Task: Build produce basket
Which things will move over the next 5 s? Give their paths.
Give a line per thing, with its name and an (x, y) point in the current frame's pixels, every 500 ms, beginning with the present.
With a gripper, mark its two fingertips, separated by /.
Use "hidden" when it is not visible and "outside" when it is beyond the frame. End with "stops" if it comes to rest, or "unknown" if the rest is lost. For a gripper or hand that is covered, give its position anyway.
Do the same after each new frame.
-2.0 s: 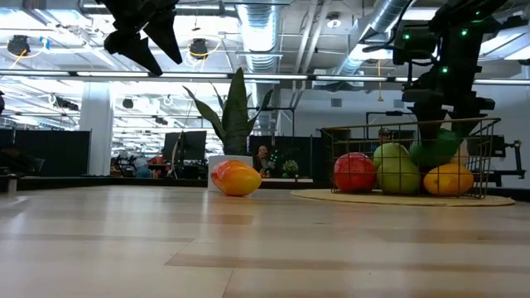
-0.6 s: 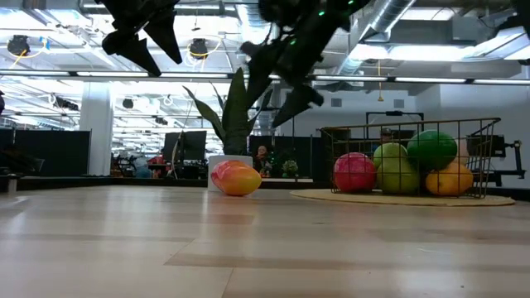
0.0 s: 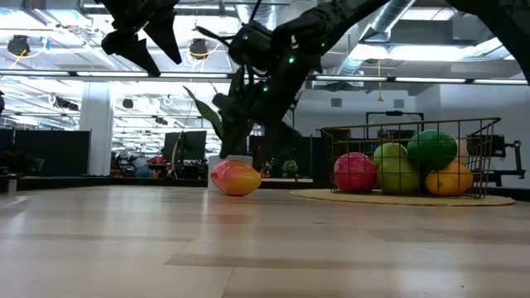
red-orange mango: (236, 178) (241, 178) (250, 139) (307, 59) (375, 66) (369, 109) (355, 136) (352, 140) (348, 135) (349, 136) (353, 138)
robot's right gripper: (222, 156)/(255, 166) (226, 180)/(256, 185) (229, 140)/(246, 149) (293, 53)/(309, 65) (362, 65)/(386, 67) (357, 109)/(382, 112) (344, 142)/(368, 144) (335, 146)/(363, 149) (332, 143)/(361, 147) (339, 128)/(368, 132) (338, 122)/(367, 126)

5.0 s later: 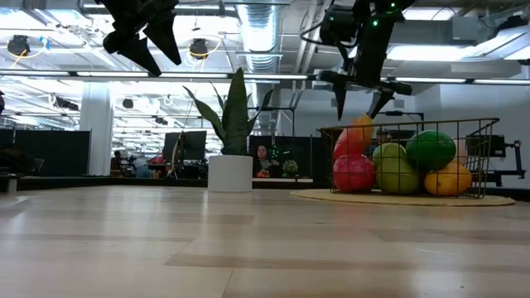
red-orange mango: (353, 138) (363, 146) stops
bunch of red grapes: hidden hidden hidden hidden hidden hidden (506, 118) (472, 116) (439, 114) (421, 127) (413, 143)
robot's left gripper: (160, 75)/(178, 65) (160, 75)/(178, 65) (160, 75)/(178, 65) (161, 76)/(178, 64) (156, 78)/(172, 68) (156, 78)/(172, 68) (156, 78)/(172, 68) (156, 78)/(173, 68) (156, 77)/(173, 68) (155, 77)/(174, 68) (167, 36)/(181, 20)
robot's right gripper: (338, 122)/(367, 126) (337, 109)/(365, 115) outside/(483, 36) outside outside outside (510, 65)/(514, 68) (438, 57)/(443, 58) (435, 87)/(439, 86) (428, 122)/(436, 116) (407, 76)/(429, 72)

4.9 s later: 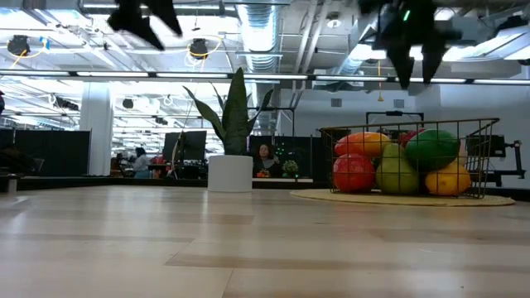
robot's left gripper: (163, 56)/(180, 43) outside outside (125, 67)/(125, 38) (135, 109)/(133, 81) (134, 105)/(130, 76) (130, 103)/(119, 69) (129, 98)/(114, 64) (129, 105)/(118, 72) stops
robot's right gripper: (409, 96)/(430, 88) (420, 3)/(435, 22) outside/(420, 16) (416, 32)/(414, 64) (421, 39)/(414, 69) (420, 61)/(414, 87) outside/(424, 27) (436, 28)/(414, 61) (431, 46)/(415, 84) stops

